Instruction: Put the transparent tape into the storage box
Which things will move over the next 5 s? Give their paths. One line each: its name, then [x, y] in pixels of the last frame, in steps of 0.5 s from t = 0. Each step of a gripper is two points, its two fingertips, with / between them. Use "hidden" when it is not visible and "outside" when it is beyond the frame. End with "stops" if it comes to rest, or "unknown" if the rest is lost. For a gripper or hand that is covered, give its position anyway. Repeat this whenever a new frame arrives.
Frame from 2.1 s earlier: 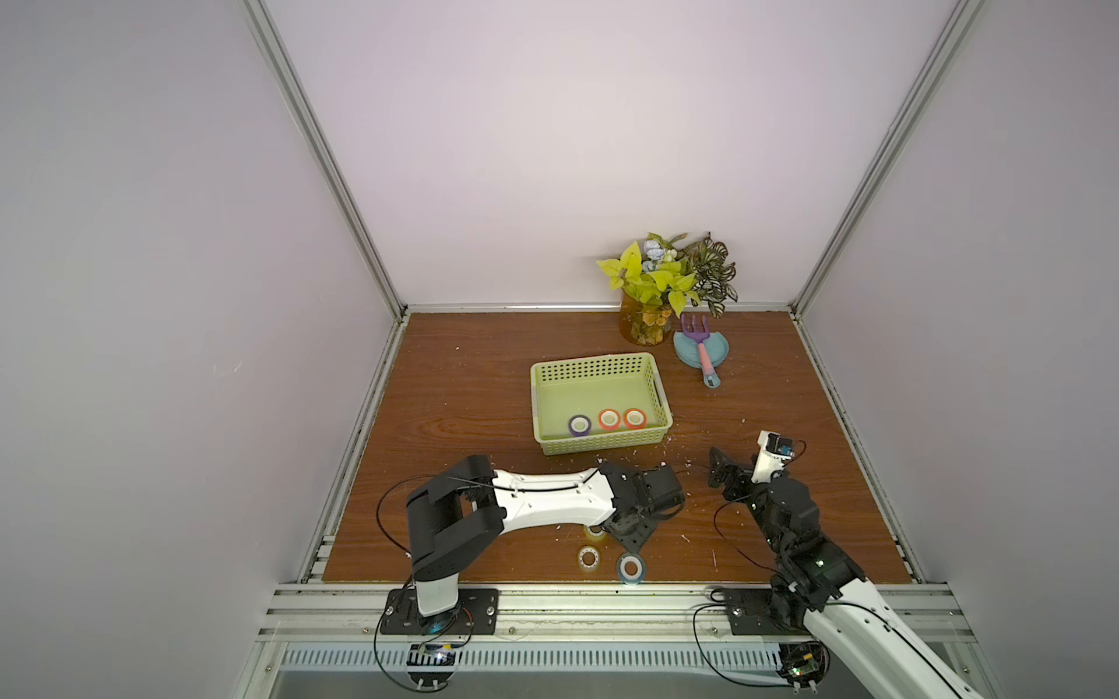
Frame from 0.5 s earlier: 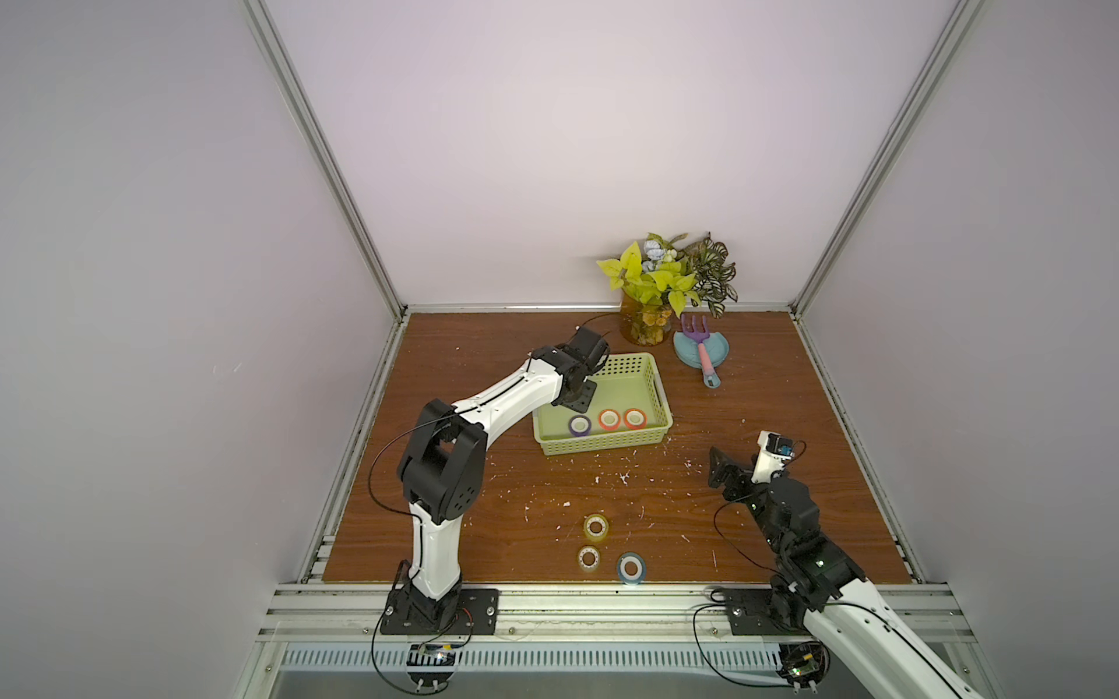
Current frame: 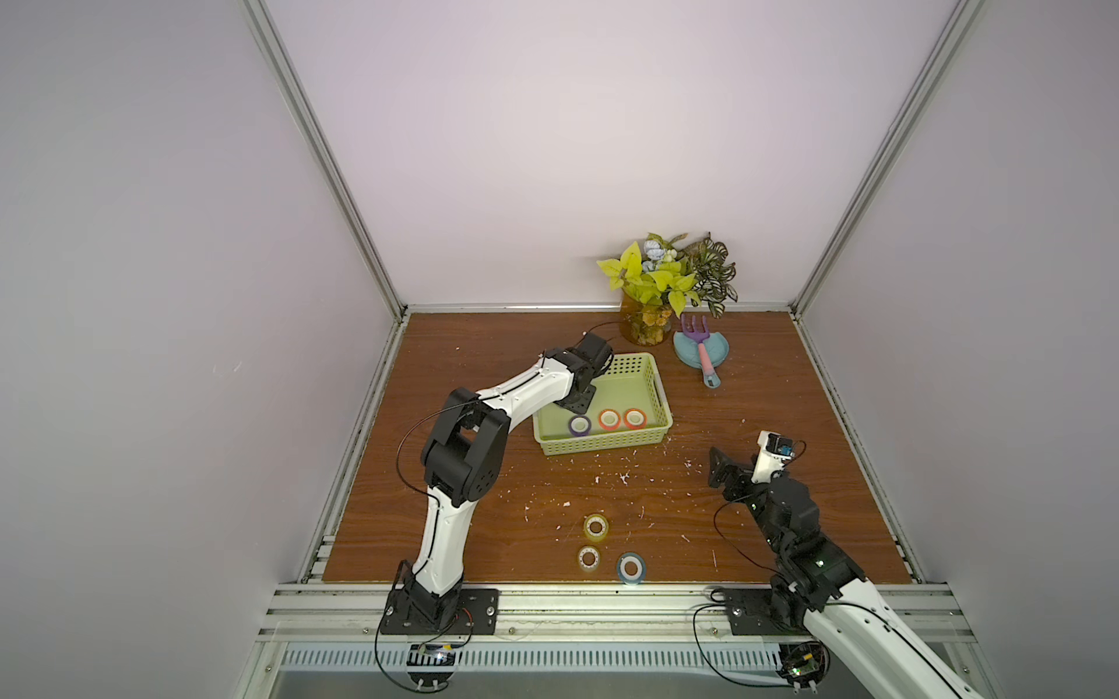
robot's left gripper: [556, 393]/[575, 401] [549, 390]/[572, 400] [548, 369]/[583, 380] [513, 403]/[557, 407] [489, 442]/[532, 444] stops
robot's right gripper: [710, 450]/[750, 456] [710, 450]/[750, 456] [709, 450]/[749, 456] [689, 453]/[727, 453] [640, 479]/[673, 465] [593, 511]/[624, 488] [574, 529]/[603, 506] [580, 533]/[606, 513] [588, 532]/[608, 517] [595, 523]/[614, 510] [613, 442]/[634, 435]

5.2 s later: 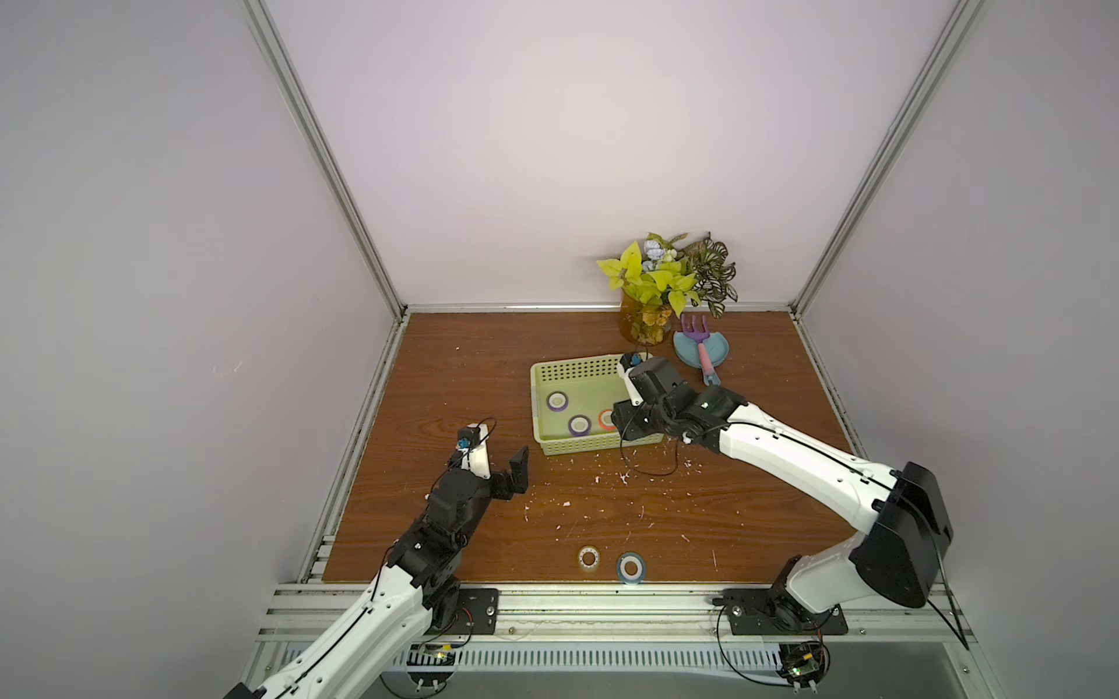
robot's right gripper: [612, 417]/[633, 410] [581, 397]/[599, 390] [566, 388]/[584, 382] [572, 392]/[590, 386] [569, 391]/[596, 382] [585, 425]/[620, 408] [599, 503]/[631, 480] [577, 564]/[607, 535] [577, 572]/[604, 547] [582, 570]/[603, 549] [584, 565]/[601, 547]

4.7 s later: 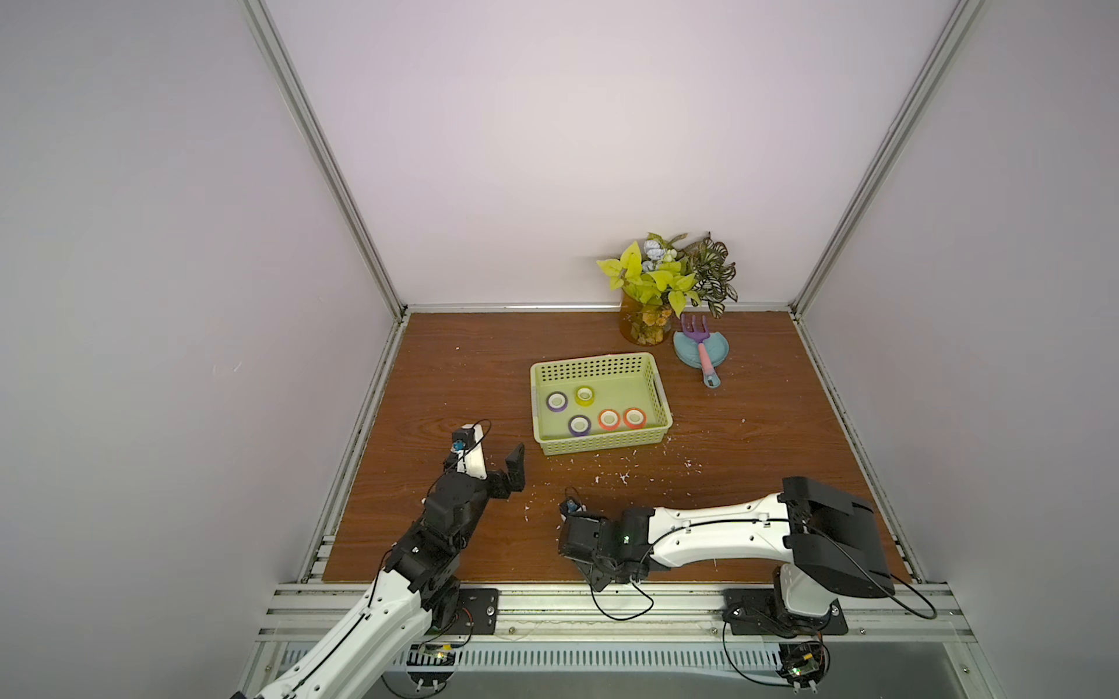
robot's right gripper: [584, 568]/[604, 548] [583, 562]/[600, 546] [588, 543]/[605, 529] [618, 461]/[637, 453] [630, 406]/[648, 401] [607, 383]/[623, 379] [601, 387]/[616, 383] [599, 391]/[621, 385] [605, 395]/[640, 383] [610, 485]/[647, 462] [610, 551]/[646, 527]

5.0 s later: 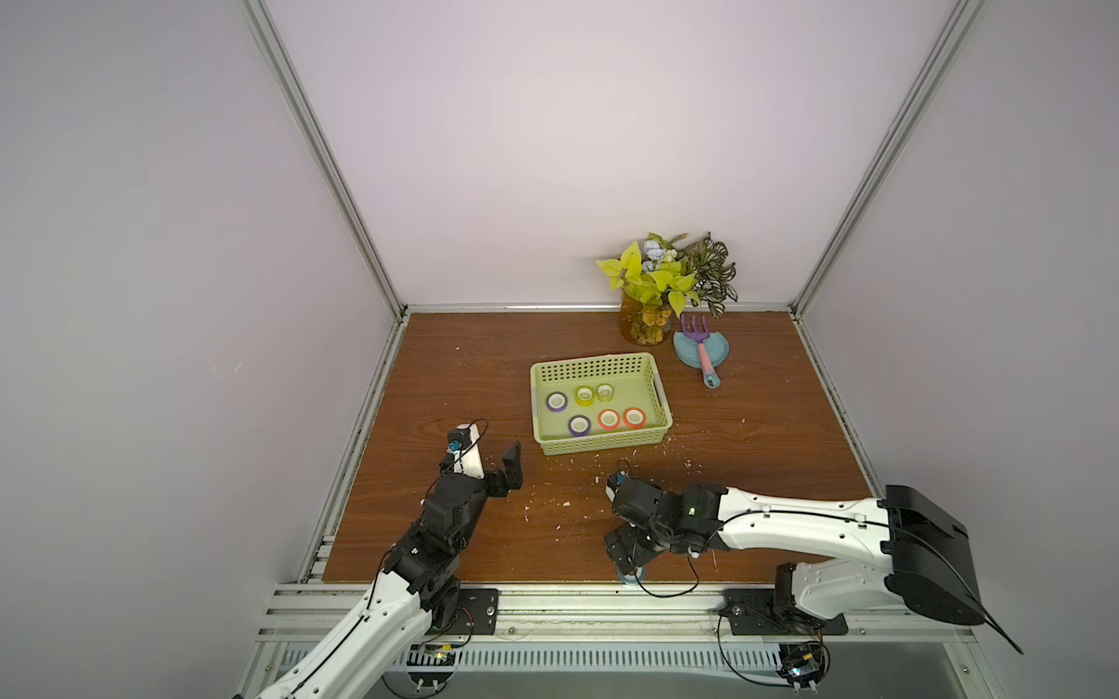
blue tape roll: [631, 568] hidden hidden hidden hidden hidden hidden hidden hidden hidden [633, 393]
robot's right gripper: [609, 554]/[646, 529] [607, 571]/[643, 546] [613, 572]/[644, 551] [617, 574]/[646, 553] [622, 573]/[646, 556] [624, 556]/[648, 541] [634, 471]/[659, 461] [620, 405]/[643, 396] [617, 380]/[638, 372] stops

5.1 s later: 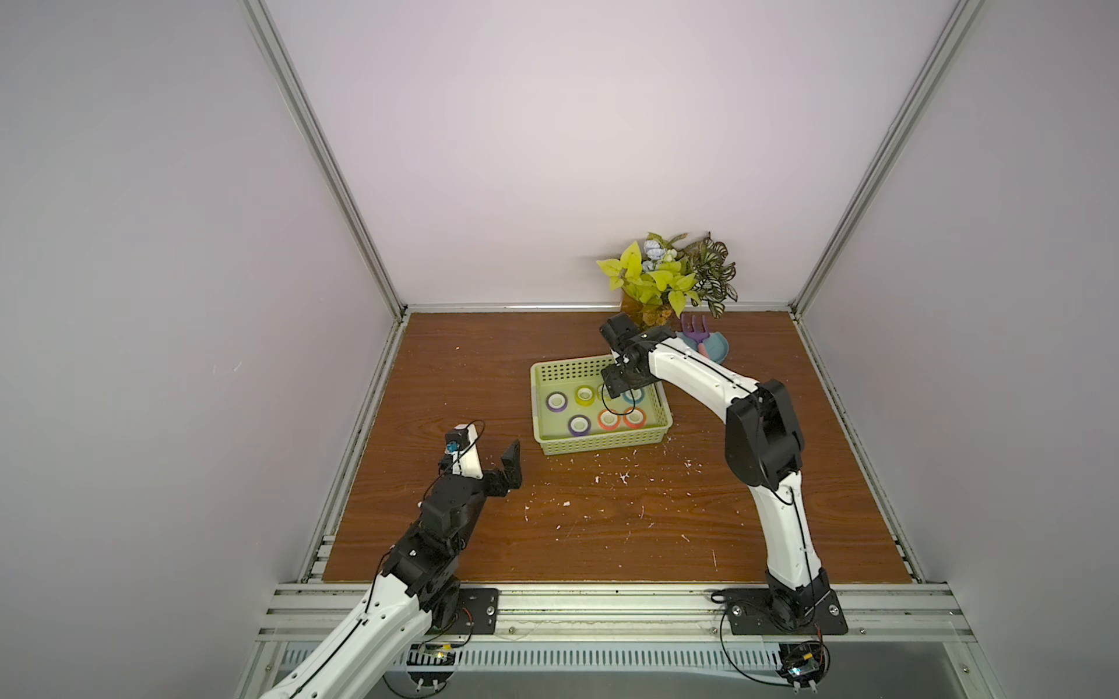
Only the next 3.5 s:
robot's left gripper: [473, 442]/[517, 442] [474, 441]/[518, 445] [465, 412]/[514, 413] [427, 415]/[474, 408] [435, 414]/[478, 411] [436, 405]/[480, 403] stops
robot's right gripper: [615, 385]/[644, 373] [646, 385]/[689, 374] [700, 423]/[747, 415] [723, 414]/[769, 416] [738, 403]/[781, 410] [733, 402]/[775, 407] stops

